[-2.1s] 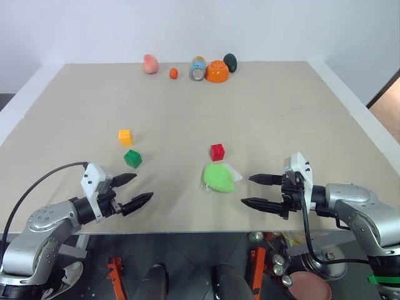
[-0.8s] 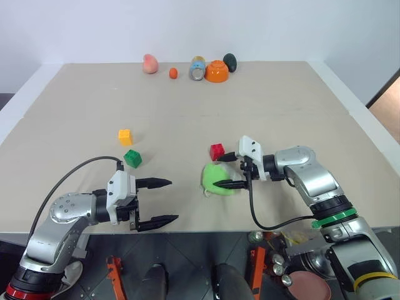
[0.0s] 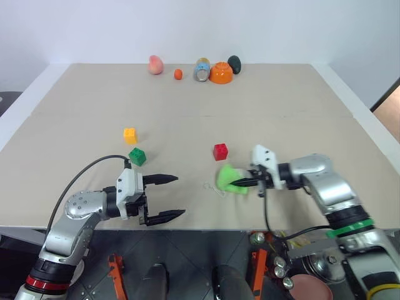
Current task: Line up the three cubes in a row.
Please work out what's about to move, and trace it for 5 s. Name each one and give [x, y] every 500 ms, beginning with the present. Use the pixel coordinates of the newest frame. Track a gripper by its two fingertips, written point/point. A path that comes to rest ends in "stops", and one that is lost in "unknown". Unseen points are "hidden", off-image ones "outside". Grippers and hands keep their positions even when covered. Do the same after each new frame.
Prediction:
green and white mesh sponge: [234, 179] [303, 130] [309, 124] [310, 131] stops
red cube: [220, 152] [211, 151] [211, 151] [210, 151] [210, 151] [209, 151] [209, 151] [209, 151] [209, 151] [211, 150] [213, 156]
green cube: [138, 157] [127, 159] stops
yellow cube: [130, 136] [119, 138] stops
left gripper: [179, 178]/[186, 211] [188, 171]/[196, 201] [188, 169]/[197, 200] [186, 169]/[196, 199] [168, 163]/[178, 190] [169, 163]/[179, 189] [164, 156]/[177, 179] [157, 147]/[173, 167] [158, 146]/[175, 166] [156, 149]/[173, 169] [146, 160]/[160, 181]
right gripper: [240, 172]/[230, 183] [304, 128]/[298, 133] [307, 118]/[296, 122] [313, 100]/[288, 101] [250, 140]/[233, 160] [230, 148]/[211, 166] [225, 146]/[207, 163] [219, 144]/[202, 161] [214, 141]/[199, 157] [214, 145]/[206, 156] [217, 153]/[210, 164]

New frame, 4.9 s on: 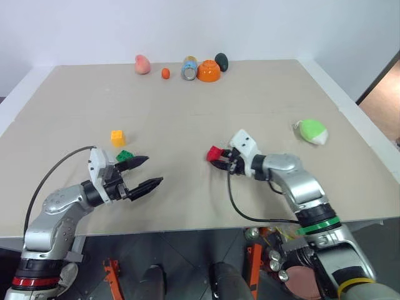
red cube: [214, 154] [207, 164] [206, 170] [205, 171] [206, 172] [207, 172] [207, 171] [208, 171] [211, 171] stops
green cube: [126, 159] [121, 160] [121, 160] [121, 160] [122, 160] [122, 159] [123, 159] [126, 157] [137, 150] [156, 149] [176, 168]
left gripper: [149, 157]/[164, 178] [134, 172]/[146, 196] [134, 174]/[147, 199] [136, 175]/[149, 200] [134, 173]/[148, 195] [124, 168]/[141, 185] [114, 163]/[134, 174] [113, 158]/[134, 166] [129, 153]/[142, 158] [151, 152]/[158, 159] [170, 166]/[173, 178]
right gripper: [219, 152]/[211, 162] [209, 157]/[205, 172] [207, 161]/[205, 179] [205, 161]/[206, 183] [205, 159]/[208, 183] [204, 147]/[202, 171] [203, 134]/[196, 159] [202, 126]/[192, 151] [203, 124]/[193, 149] [209, 129]/[201, 154] [232, 146]/[227, 174]

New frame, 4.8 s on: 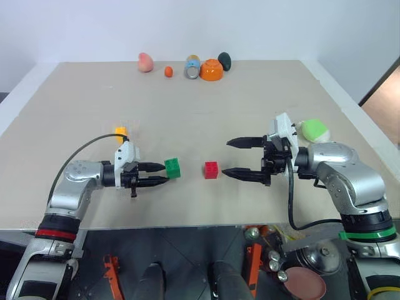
green cube: [173, 168] [182, 168] stops
yellow cube: [121, 134] [121, 134] [122, 134] [122, 134] [121, 134] [119, 134] [119, 134] [120, 134] [120, 134] [126, 131] [137, 154]
left gripper: [166, 167]/[170, 179] [176, 166]/[178, 177] [180, 166]/[182, 177] [180, 163]/[183, 182] [154, 155]/[164, 174] [111, 146]/[132, 157] [99, 148]/[124, 152] [107, 142]/[131, 145] [114, 137]/[133, 139] [122, 134]/[135, 135] [134, 153]/[142, 161]
right gripper: [226, 143]/[221, 171] [241, 150]/[235, 178] [246, 152]/[240, 180] [245, 150]/[239, 178] [232, 140]/[222, 166] [209, 125]/[196, 148] [205, 124]/[190, 146] [208, 124]/[194, 145] [213, 122]/[197, 143] [214, 122]/[199, 142] [222, 139]/[213, 164]

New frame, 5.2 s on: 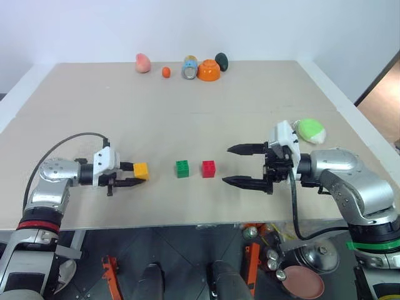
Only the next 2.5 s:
yellow cube: [141, 171] [153, 171] stops
left gripper: [139, 167]/[146, 180] [151, 166]/[158, 180] [151, 168]/[158, 181] [153, 165]/[160, 178] [146, 163]/[150, 181] [132, 162]/[133, 186]

